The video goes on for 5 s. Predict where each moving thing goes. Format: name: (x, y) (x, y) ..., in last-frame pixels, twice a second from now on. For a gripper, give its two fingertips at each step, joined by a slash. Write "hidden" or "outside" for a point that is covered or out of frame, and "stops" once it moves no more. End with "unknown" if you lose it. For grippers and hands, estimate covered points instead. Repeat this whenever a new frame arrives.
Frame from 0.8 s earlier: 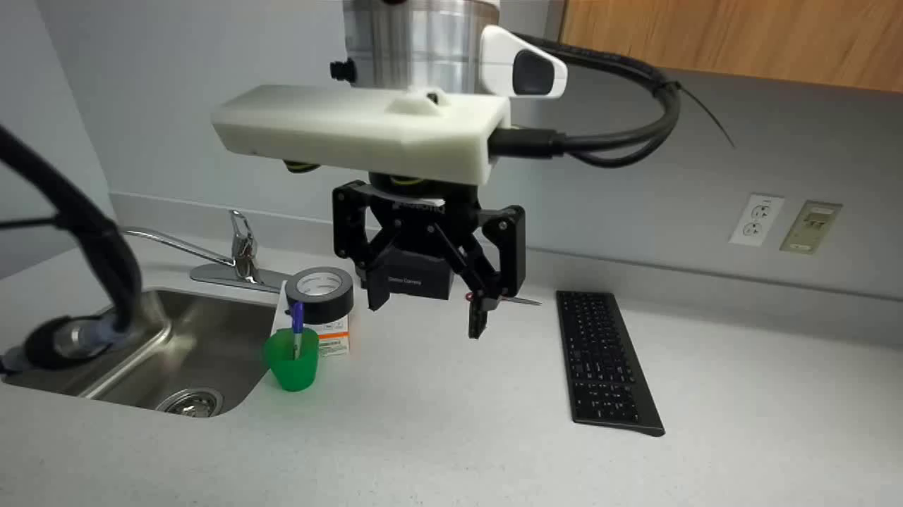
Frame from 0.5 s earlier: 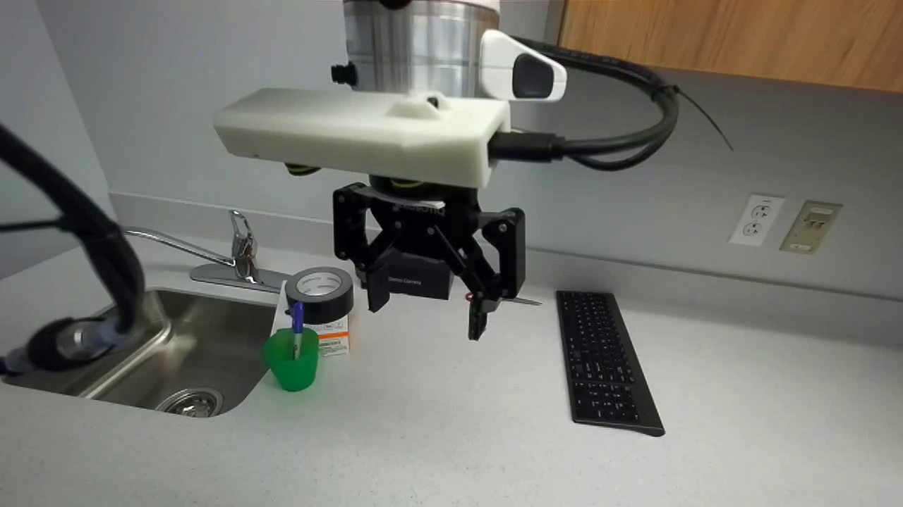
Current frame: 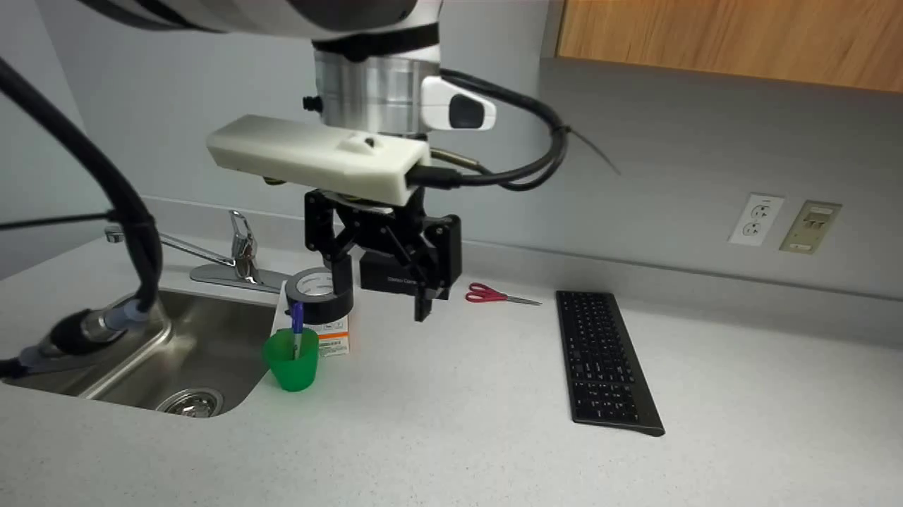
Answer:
blue-capped marker: (298, 341) (298, 341) (298, 341) (298, 341) (298, 341) (298, 341) (292, 342) (289, 321) (312, 311) (351, 375) (365, 393)
green plastic cup: (292, 359) (292, 359) (292, 359) (292, 359) (292, 359) (292, 359) (286, 359) (276, 358) stops
gripper: (423, 314)/(348, 291) (349, 306)/(293, 291) (340, 310)/(284, 297) (330, 322)/(278, 308) (309, 317)/(261, 304) (315, 314)/(270, 301) (305, 320)/(284, 314) (301, 301)/(294, 299) (330, 264)/(323, 260) (380, 351)/(374, 347) (398, 369)/(385, 360)

